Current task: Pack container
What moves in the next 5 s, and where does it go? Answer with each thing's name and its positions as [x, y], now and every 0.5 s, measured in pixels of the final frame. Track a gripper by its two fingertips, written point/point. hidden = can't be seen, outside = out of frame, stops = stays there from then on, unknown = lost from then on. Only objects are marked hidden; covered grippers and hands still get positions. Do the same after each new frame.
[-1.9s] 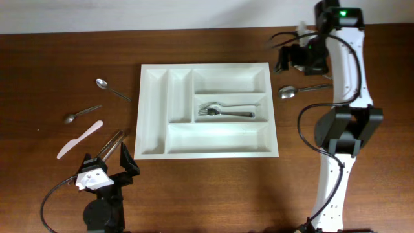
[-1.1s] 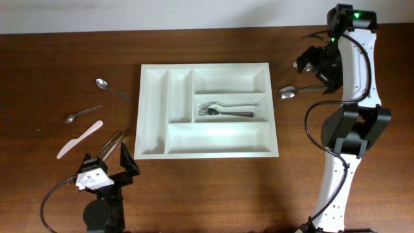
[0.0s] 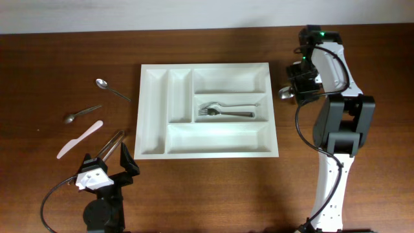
large metal spoon: [305, 90] [305, 90] [305, 90] [305, 90] [305, 90] [304, 92] [304, 92] [304, 92] [305, 87] [308, 74] [306, 61]
robot's right gripper: [294, 84]/[300, 105] [295, 79]/[301, 99] [298, 79]/[303, 98] [297, 86]/[302, 102] [298, 89]/[302, 99] [299, 94]/[300, 96] [299, 95]/[299, 95] [299, 95]/[299, 95] [299, 88]/[300, 88] [302, 75]/[302, 75] [299, 66]/[299, 66]

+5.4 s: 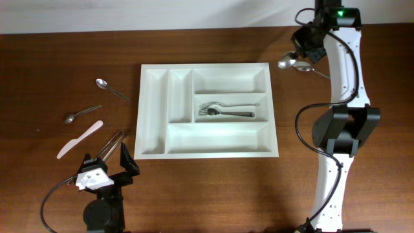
large metal spoon: [305, 51] [278, 56] [251, 61] [235, 66] [231, 73] [232, 80] [231, 84] [230, 88] stops
robot's right gripper: [299, 51]/[299, 52] [259, 55]/[259, 55] [242, 62]/[242, 62] [227, 68]/[227, 68] [227, 74]/[227, 74] [228, 81]/[228, 81] [226, 87]/[226, 87] [223, 80]/[224, 83] [231, 47]/[240, 59] [298, 41]/[307, 61] [325, 29]/[331, 58]

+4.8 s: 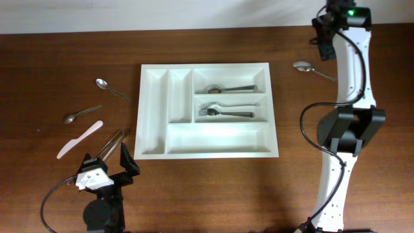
robot's right gripper: [323, 29]/[328, 53] [318, 33]/[330, 60] [317, 24]/[319, 52] [314, 41]/[307, 66] [320, 56]/[313, 78] [329, 59]/[324, 77] [321, 57]/[317, 77] [314, 57]/[312, 75] [313, 58]/[311, 74] [311, 63]/[310, 70] [310, 64]/[309, 68]

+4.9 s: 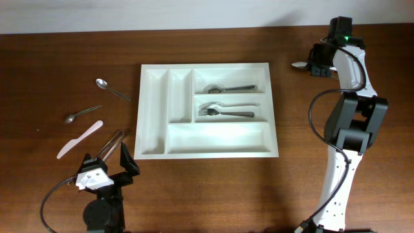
large metal spoon: [317, 71] [316, 68] [316, 67] [314, 62] [317, 53] [308, 52] [276, 59] [247, 67] [241, 75] [236, 77] [231, 76]
robot's right gripper: [310, 64]/[309, 69] [309, 65]/[309, 68] [308, 66]/[308, 66] [303, 61]/[303, 61] [305, 50]/[305, 50] [303, 50]/[303, 50] [261, 58]/[261, 58] [224, 72]/[224, 73] [230, 81]/[230, 81] [228, 78]/[228, 78] [223, 77]/[223, 77]

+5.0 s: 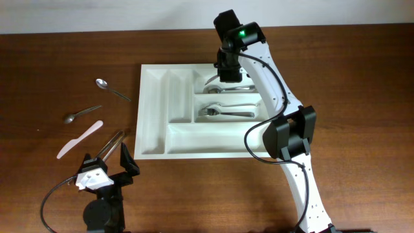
large metal spoon: [231, 76] [230, 80] [230, 83] [230, 84] stops
robot's right gripper: [223, 77]/[223, 77] [223, 78]/[223, 78] [226, 83]/[226, 83] [225, 81]/[225, 81] [225, 81]/[225, 81] [225, 79]/[225, 82] [224, 58]/[225, 61] [282, 43]/[289, 45] [315, 37]/[337, 38] [342, 38]/[378, 46] [339, 38]/[374, 47]

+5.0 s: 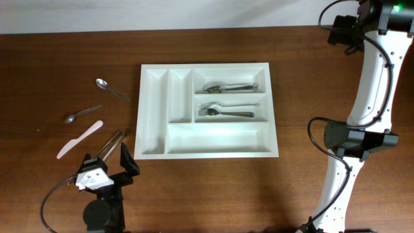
robot's left gripper: [89, 154]/[122, 144] [89, 156]/[124, 146] [63, 154]/[105, 143] [127, 142]/[159, 149] [142, 142]/[170, 153] [98, 139]/[132, 125] [70, 163]/[104, 144] [70, 156]/[104, 142] [79, 154]/[111, 150] [81, 146]/[112, 147] [92, 136]/[121, 136]

